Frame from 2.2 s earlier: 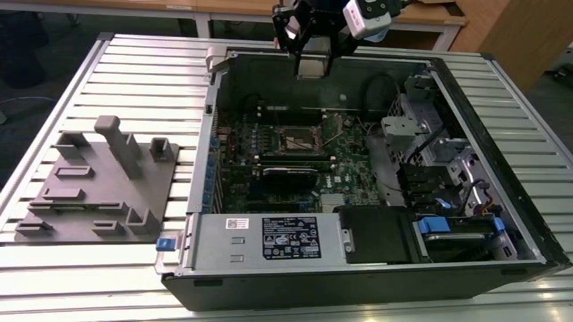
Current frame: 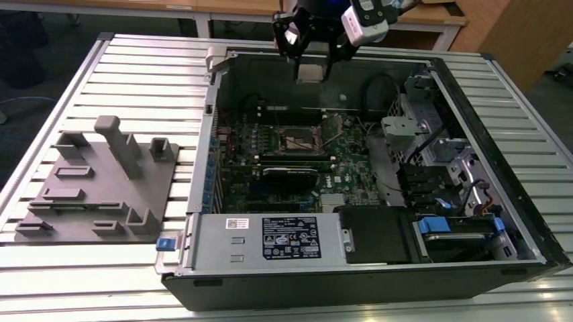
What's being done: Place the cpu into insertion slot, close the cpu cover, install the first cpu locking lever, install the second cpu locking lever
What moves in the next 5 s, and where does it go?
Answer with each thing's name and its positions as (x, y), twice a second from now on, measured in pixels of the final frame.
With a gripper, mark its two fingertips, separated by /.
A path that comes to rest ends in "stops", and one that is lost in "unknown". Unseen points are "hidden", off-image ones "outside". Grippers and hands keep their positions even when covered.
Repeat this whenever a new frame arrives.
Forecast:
silver cpu: (311, 73) (310, 75) (310, 78) (309, 80) (309, 82) (308, 84) (308, 86) (307, 89) (307, 91) (307, 94) (306, 96)
gripper: (323, 78)/(297, 77) (322, 79)/(296, 77) (322, 82)/(296, 80) (321, 84)/(296, 83) (321, 87)/(295, 86) (320, 90)/(295, 88) (320, 93)/(295, 91) (319, 94)/(295, 92) (319, 97)/(294, 95) (318, 100)/(294, 98) (318, 102)/(294, 101)

